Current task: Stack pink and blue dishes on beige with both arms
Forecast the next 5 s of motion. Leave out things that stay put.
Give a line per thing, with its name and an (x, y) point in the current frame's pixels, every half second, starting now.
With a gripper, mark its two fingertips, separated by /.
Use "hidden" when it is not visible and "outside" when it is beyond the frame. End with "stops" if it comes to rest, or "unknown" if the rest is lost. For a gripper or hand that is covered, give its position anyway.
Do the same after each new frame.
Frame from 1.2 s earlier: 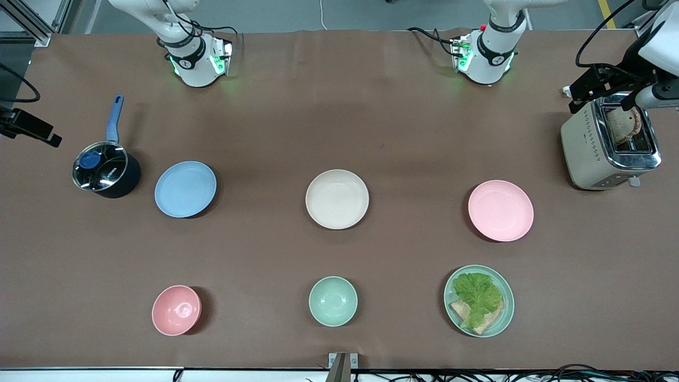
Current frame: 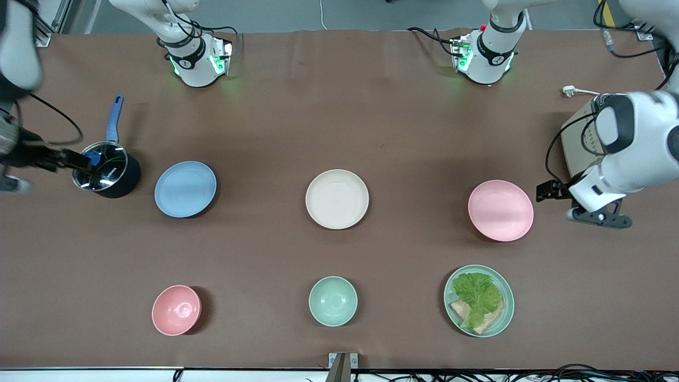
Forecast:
pink plate: (501, 210) (501, 210) (497, 211) (468, 208) (402, 196) (351, 192) (344, 195) (341, 198) (339, 198) hidden (339, 198)
blue plate: (186, 189) (186, 189) (186, 189) (186, 189) (181, 189) (169, 189) (175, 193) (244, 204) (301, 205) (335, 198) (339, 195)
robot's left gripper: (538, 200)/(571, 206) (525, 211)/(550, 218) (527, 215)/(533, 216) (506, 217)/(508, 217) (430, 194)/(431, 195) (380, 190)/(382, 190) (373, 192)/(374, 192) (368, 195)/(372, 195) (396, 214)/(424, 211) (500, 195)/(547, 193) (556, 132)/(608, 135)
robot's right gripper: (57, 168)/(92, 170) (121, 196)/(149, 193) (142, 206)/(165, 199) (152, 203)/(167, 197) (159, 198)/(161, 198) (138, 193)/(139, 193) (144, 192)/(145, 192) (216, 200)/(217, 200) (270, 200)/(271, 200) (307, 189)/(308, 189) (309, 186)/(311, 186)

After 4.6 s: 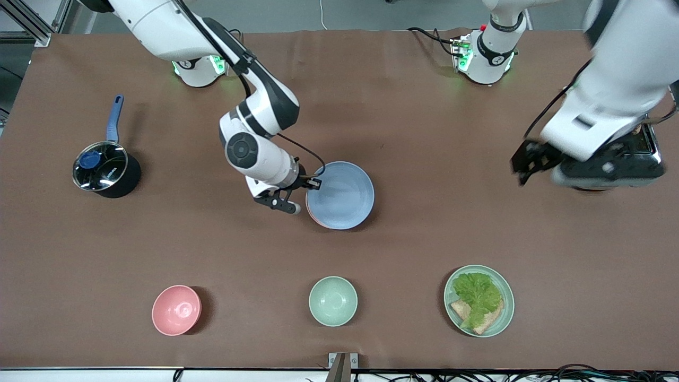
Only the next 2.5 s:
robot's left gripper: (519, 183)/(569, 183) (560, 125)/(610, 127) (567, 112)/(615, 114) (565, 109)/(612, 111) (564, 111)/(611, 112) (562, 120)/(608, 121)
robot's right gripper: (310, 186)/(312, 186) (310, 185)/(311, 186) (307, 183)/(318, 186) (246, 171)/(277, 181) (82, 153)/(118, 167) (9, 130)/(50, 140)

